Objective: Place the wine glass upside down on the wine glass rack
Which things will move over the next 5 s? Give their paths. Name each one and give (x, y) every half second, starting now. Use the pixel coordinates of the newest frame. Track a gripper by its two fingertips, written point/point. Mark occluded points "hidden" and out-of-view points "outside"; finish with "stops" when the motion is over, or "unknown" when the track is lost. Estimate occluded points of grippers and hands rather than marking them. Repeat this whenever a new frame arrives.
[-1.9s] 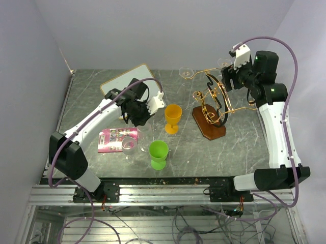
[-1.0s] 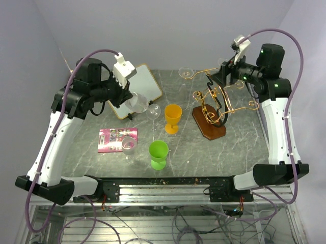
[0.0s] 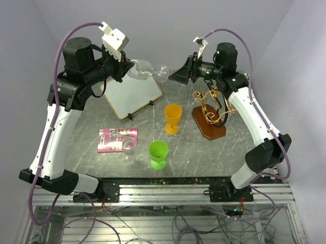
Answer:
clear wine glass: (146, 71) (148, 70) (148, 70) (151, 70) (181, 58) (220, 47) (255, 47) (280, 59) hidden hidden hidden
robot's left gripper: (134, 63)/(134, 63) (135, 62)/(136, 62) (137, 62)/(137, 63) (137, 63)/(140, 65) (131, 57)/(143, 68) (126, 62)/(142, 75) (125, 66)/(140, 79) (125, 68)/(140, 81) stops
robot's right gripper: (169, 77)/(174, 74) (166, 77)/(169, 76) (165, 75)/(166, 75) (169, 73)/(169, 73) (194, 63)/(194, 63) (243, 49)/(243, 49) (288, 51)/(289, 51) (295, 62)/(296, 62) (280, 66)/(281, 66) (259, 68)/(259, 67) (245, 67)/(246, 67)

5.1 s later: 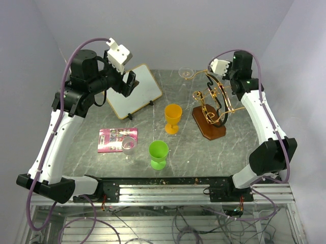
robot's right gripper: (243, 68)/(243, 68) (235, 71)/(235, 70) (236, 74)/(237, 74) (239, 78)/(239, 77) (241, 83)/(241, 82) (243, 83)/(243, 82) (245, 84)/(245, 83) (246, 82)/(247, 81) (244, 81)/(245, 80) (243, 81)/(243, 81) (242, 83)/(243, 82)

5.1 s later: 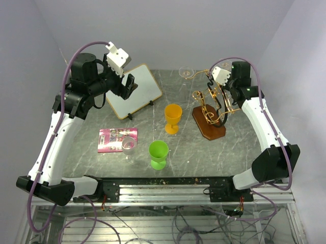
clear wine glass: (130, 149) (130, 149) (130, 149) (130, 149) (130, 149) (130, 149) (129, 150) (129, 150) (131, 137) (133, 118) (145, 88)
robot's left gripper: (124, 72)/(138, 85) (124, 72)/(138, 85) (123, 73)/(137, 86) (122, 74)/(137, 88) (123, 90)/(134, 104) (128, 125)/(132, 139) (128, 133)/(131, 142) (129, 138)/(129, 139) (125, 135)/(125, 135) (128, 108)/(128, 108) (134, 79)/(134, 79)
robot's right gripper: (242, 83)/(242, 82) (238, 85)/(239, 83) (237, 86)/(239, 83) (236, 89)/(239, 83) (237, 90)/(243, 83) (237, 83)/(246, 73) (235, 88)/(243, 78) (235, 88)/(244, 78) (233, 83)/(249, 67) (229, 68)/(249, 53) (205, 61)/(221, 45)

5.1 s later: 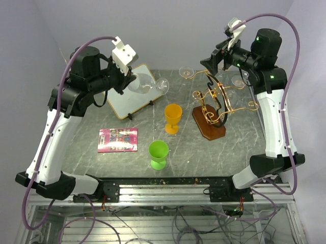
clear wine glass: (146, 84) (155, 71) (159, 70) (160, 69) (166, 68) (171, 67) (173, 76) (172, 90) (181, 92) (189, 95) (193, 98)
robot's left gripper: (136, 76)/(136, 76) (144, 64)/(144, 64) (147, 62)/(147, 63) (148, 63)/(148, 63) (147, 62)/(154, 69) (126, 54)/(143, 72) (109, 63)/(126, 82) (109, 66)/(125, 84) (109, 67)/(125, 85) stops
robot's right gripper: (201, 61)/(216, 47) (183, 69)/(190, 65) (179, 71)/(182, 70) (178, 71)/(179, 71) (184, 68)/(184, 68) (193, 60)/(193, 60) (196, 59)/(196, 59) (189, 72)/(190, 71) (195, 75)/(196, 74) (202, 76)/(202, 75) (205, 78)/(205, 77)

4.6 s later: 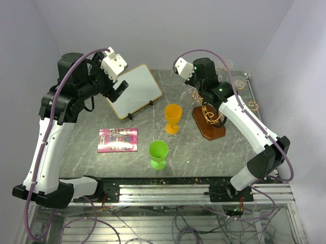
clear wine glass: (190, 96) (193, 98) (196, 103) (196, 106) (195, 109) stops
robot's left gripper: (110, 68)/(125, 86) (111, 69)/(126, 87) (112, 70)/(127, 87) (114, 73)/(127, 90) (114, 74)/(128, 91) (113, 74)/(126, 91) stops
robot's right gripper: (202, 76)/(203, 75) (205, 78)/(206, 77) (207, 82)/(207, 81) (206, 85)/(207, 84) (204, 89)/(204, 88) (200, 91)/(200, 90) (197, 91)/(197, 90) (198, 89)/(198, 88) (199, 90)/(199, 89) (199, 92)/(199, 90) (200, 95)/(200, 92)

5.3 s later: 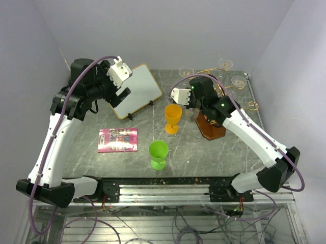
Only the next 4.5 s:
clear wine glass: (193, 109) (195, 103) (195, 102) stops
orange plastic goblet: (173, 118) (173, 118) (173, 118) (173, 118) (170, 115) (167, 111) (163, 108) (148, 99) (139, 85) (141, 71)
robot's left gripper: (112, 77)/(125, 94) (116, 80)/(129, 96) (133, 85)/(145, 95) (161, 95)/(170, 103) (170, 106)/(174, 110) (170, 110)/(170, 110) (162, 99)/(162, 99) (141, 89)/(141, 89) (125, 75)/(125, 75) (126, 62)/(126, 62)
robot's right gripper: (201, 96)/(202, 91) (209, 95)/(211, 86) (222, 87)/(228, 77) (236, 85)/(244, 75) (236, 86)/(244, 77) (236, 87)/(244, 78) (237, 83)/(245, 74) (235, 74)/(253, 61) (213, 68)/(229, 54) (194, 72)/(203, 58)

